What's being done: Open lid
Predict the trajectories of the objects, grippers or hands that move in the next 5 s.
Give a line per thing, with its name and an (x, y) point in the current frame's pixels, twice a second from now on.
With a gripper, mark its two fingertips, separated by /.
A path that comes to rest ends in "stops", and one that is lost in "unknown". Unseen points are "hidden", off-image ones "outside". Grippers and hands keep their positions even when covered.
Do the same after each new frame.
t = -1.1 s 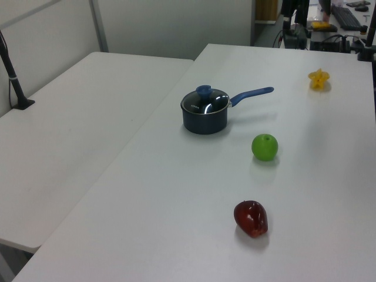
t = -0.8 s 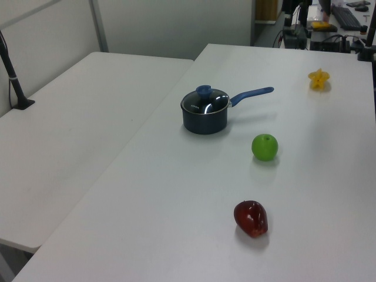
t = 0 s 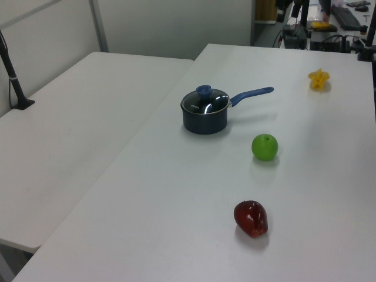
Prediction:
glass lid with blue knob: (204, 100) (204, 100) (204, 100) (204, 100) (204, 100) (204, 100) (205, 100) (207, 99) (206, 78) (231, 67) (245, 69)
gripper: (293, 18)/(279, 23) (254, 44)/(233, 44) (232, 64)/(208, 62) (221, 72)/(198, 71) (219, 80)/(196, 81) (217, 90)/(194, 92) (214, 92)/(196, 94) (212, 92)/(197, 94) (211, 71)/(197, 71) (237, 59)/(224, 59) (253, 62)/(241, 62)

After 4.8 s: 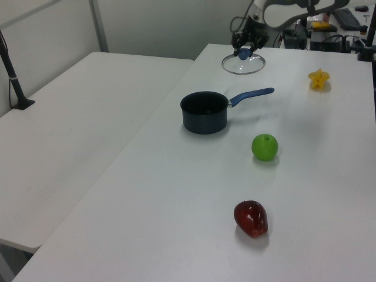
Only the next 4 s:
glass lid with blue knob: (243, 62) (248, 78) (250, 85) (250, 86) stops
gripper: (248, 56)/(236, 55) (255, 75)/(243, 75) (254, 78)/(243, 78) (255, 80)/(243, 80) (255, 81)/(243, 81) (258, 73)/(240, 73) (268, 44)/(248, 47) (291, 33)/(273, 41) (300, 23)/(284, 31)

